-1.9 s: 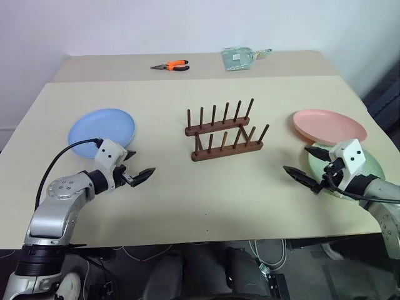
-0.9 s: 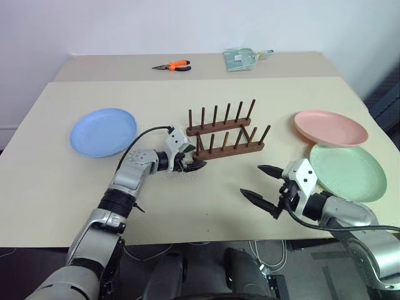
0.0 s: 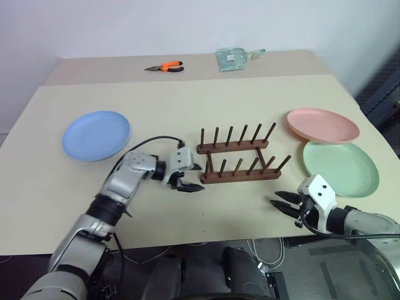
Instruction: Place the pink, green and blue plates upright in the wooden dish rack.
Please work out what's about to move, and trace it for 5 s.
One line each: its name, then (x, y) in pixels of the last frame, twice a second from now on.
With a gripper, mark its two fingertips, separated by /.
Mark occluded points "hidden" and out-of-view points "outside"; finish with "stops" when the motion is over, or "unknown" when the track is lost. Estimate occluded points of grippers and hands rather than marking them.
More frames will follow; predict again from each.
wooden dish rack: (241, 157) (245, 151) (240, 133) (239, 129) stops
pink plate: (323, 126) (329, 129) (327, 127) (327, 127) (329, 114) (299, 77) (282, 95) (277, 105) stops
green plate: (341, 168) (346, 171) (344, 170) (345, 170) (345, 169) (347, 170) (348, 171) (345, 169) (346, 167) (318, 143) (283, 114)
blue plate: (96, 136) (104, 133) stops
left gripper: (205, 188)/(202, 169) (217, 186)/(215, 181) (208, 161)/(206, 159) (213, 166)/(210, 162) (215, 172)/(211, 166) stops
right gripper: (269, 200)/(274, 193) (270, 173)/(273, 170) (268, 159)/(275, 152) (316, 141)/(317, 143) (333, 132)/(332, 137) (293, 100)/(299, 99) (276, 103)/(288, 95) (301, 151)/(318, 141) (322, 166)/(323, 170) (304, 139)/(303, 144) (277, 102)/(278, 104)

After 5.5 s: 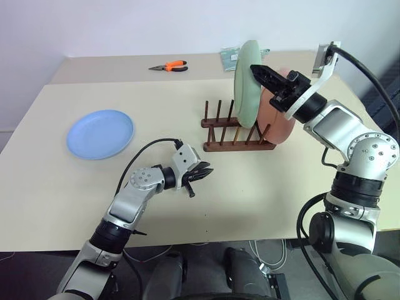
green plate: (248, 84) (246, 103) (250, 107) (251, 107) (245, 106) (245, 106) (247, 107) (242, 106) stops
blue plate: (101, 134) (97, 135) (101, 134) (108, 130) (168, 80) (189, 72) (190, 55) (208, 69) (211, 94) (212, 106) (213, 107)
left gripper: (214, 169)/(210, 164) (208, 163)/(194, 147) (107, 133)/(101, 138) (86, 140)/(85, 146) (134, 82)/(136, 87) (152, 69)/(155, 74) (145, 105)/(133, 103) (173, 150)/(158, 141) (183, 154)/(170, 144) (180, 158)/(167, 147) (166, 158)/(152, 148)
right gripper: (250, 66)/(254, 65) (263, 58)/(282, 43) (212, 123)/(227, 90) (202, 145)/(215, 110) (192, 142)/(200, 106) (193, 118)/(197, 109) (188, 84)/(196, 78) (201, 72)/(208, 71) (202, 79)/(220, 71) (250, 115)/(272, 101) (302, 148)/(322, 132)

